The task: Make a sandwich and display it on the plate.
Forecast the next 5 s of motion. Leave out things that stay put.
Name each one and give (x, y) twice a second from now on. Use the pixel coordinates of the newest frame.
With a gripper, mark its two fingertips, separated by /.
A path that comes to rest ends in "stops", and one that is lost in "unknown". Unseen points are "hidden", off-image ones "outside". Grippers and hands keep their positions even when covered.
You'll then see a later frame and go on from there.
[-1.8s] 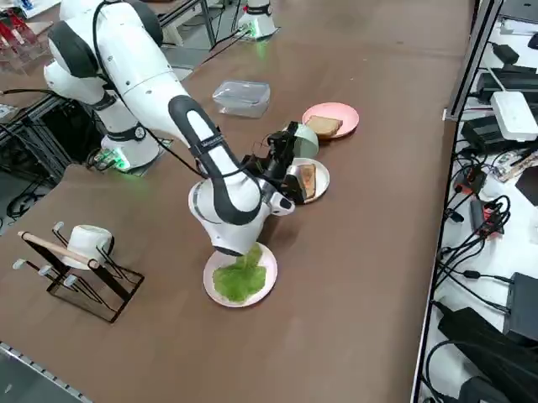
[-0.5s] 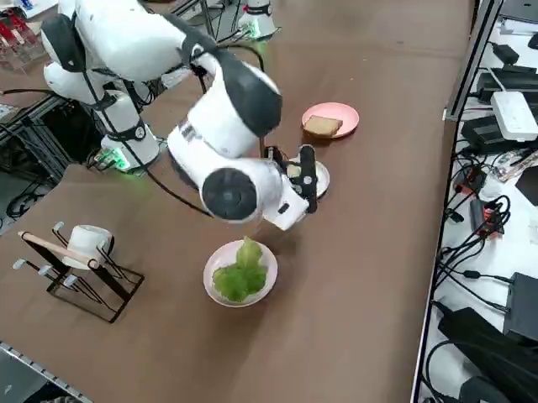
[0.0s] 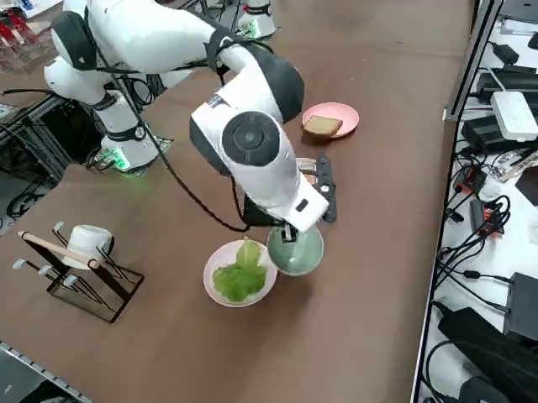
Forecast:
green bowl: (295, 249) (308, 275) (317, 291) (321, 296) (325, 301) stops
gripper: (294, 222)/(294, 221) (303, 264)/(303, 263) (315, 271)/(315, 270) (320, 275)/(319, 274) (323, 282)/(321, 278) (329, 290)/(321, 264) (332, 258)/(324, 226) (340, 180)/(336, 151) (328, 132)/(334, 106) (324, 128)/(332, 102) (318, 127)/(328, 105)

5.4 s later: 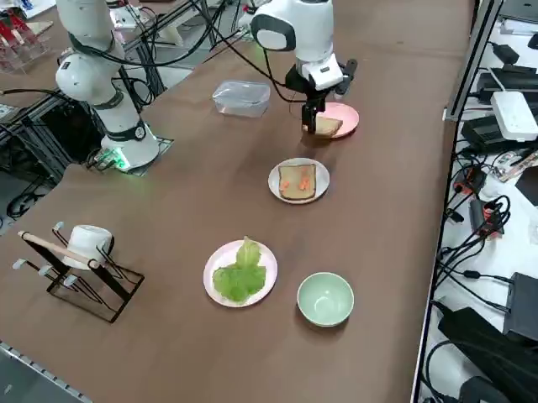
green lettuce leaf: (240, 274) (240, 274) (240, 274) (240, 274) (240, 274) (240, 274) (240, 274) (241, 274) (243, 274) (244, 274) (258, 253)
gripper: (313, 132)/(322, 110) (293, 164)/(301, 142) (263, 204)/(268, 180) (240, 250)/(240, 222) (233, 270)/(231, 242) (231, 280)/(229, 252) (229, 283)/(227, 257) (229, 284)/(227, 260) (230, 282)/(228, 266) (232, 277)/(232, 276) (237, 273)/(237, 272)

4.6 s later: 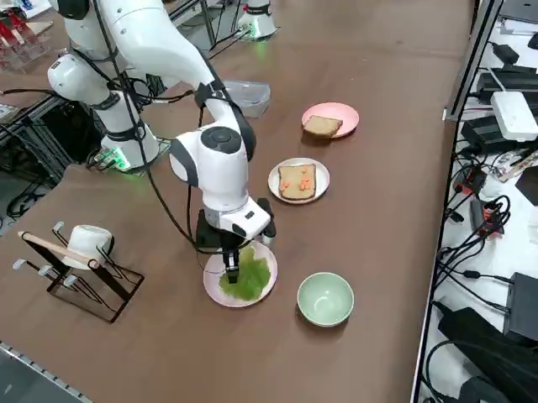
green lettuce leaf: (245, 275) (263, 246) (281, 217) (296, 187) (308, 157) (311, 154) (312, 160) (308, 165) (305, 171) (301, 177) (300, 179)
gripper: (233, 278)/(233, 276) (239, 268)/(239, 267) (261, 233)/(261, 232) (289, 178)/(289, 177) (300, 149)/(301, 149) (304, 148)/(304, 148) (302, 157)/(302, 157) (302, 161)/(302, 160) (299, 168)/(299, 167) (293, 174)/(294, 173) (291, 174)/(291, 173)

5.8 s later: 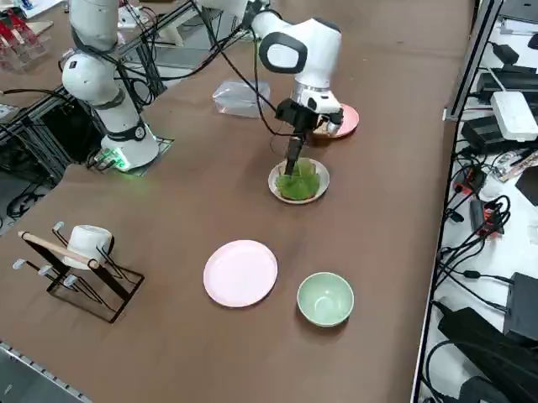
gripper: (289, 173)/(295, 161) (299, 142)/(306, 129) (310, 120)/(323, 101) (317, 110)/(333, 88) (315, 123)/(331, 101) (312, 132)/(327, 110) (311, 138)/(326, 117) (311, 140)/(325, 121) stops

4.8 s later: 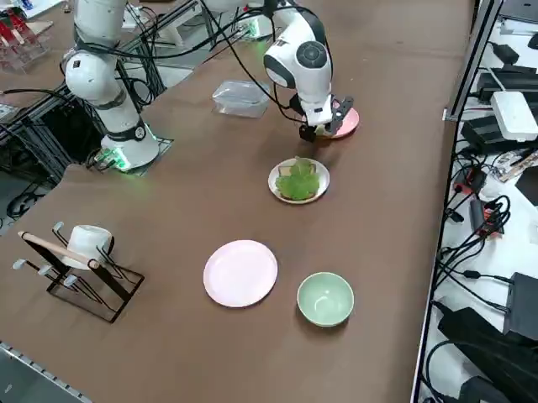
plain bread slice: (323, 126) (323, 126) (324, 126) (327, 126) (330, 119) (330, 109) (326, 98) (314, 121) (302, 144) (290, 166) hidden
gripper: (311, 140)/(324, 123) (311, 141)/(323, 125) (312, 140)/(322, 127) (316, 135)/(319, 131) (320, 123)/(322, 121) (324, 102)/(325, 99) (315, 96)/(316, 95) (296, 124)/(297, 122) (292, 151)/(292, 149) (289, 162)/(289, 160) (288, 164)/(288, 162)

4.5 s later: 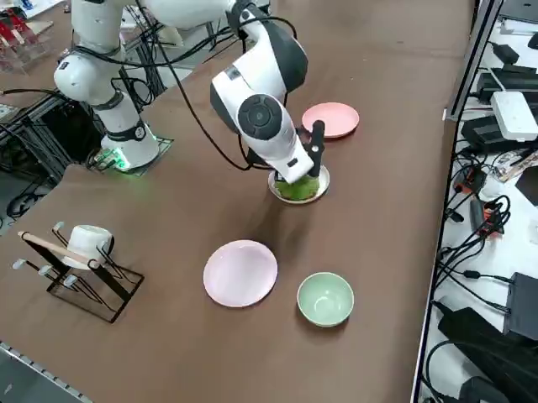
gripper: (289, 162)/(289, 160) (288, 164)/(288, 162) (287, 169)/(287, 167) (288, 169)/(288, 167) (288, 173)/(288, 171) (290, 178)/(290, 167) (296, 183)/(294, 156) (303, 181)/(300, 149) (308, 167)/(309, 134) (317, 151)/(316, 119) (314, 123)/(318, 95)

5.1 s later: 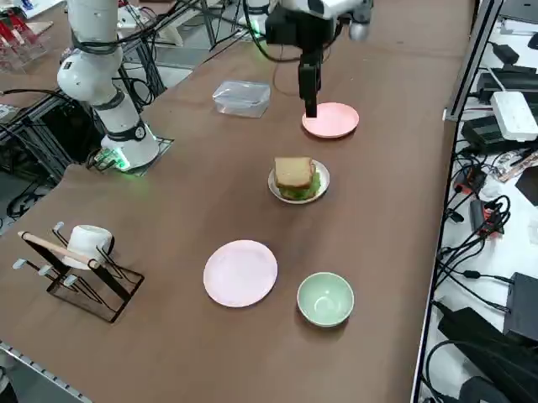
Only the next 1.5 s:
gripper: (311, 115)/(316, 88) (293, 65)/(304, 45) (276, 38)/(290, 18) (263, 33)/(279, 14)

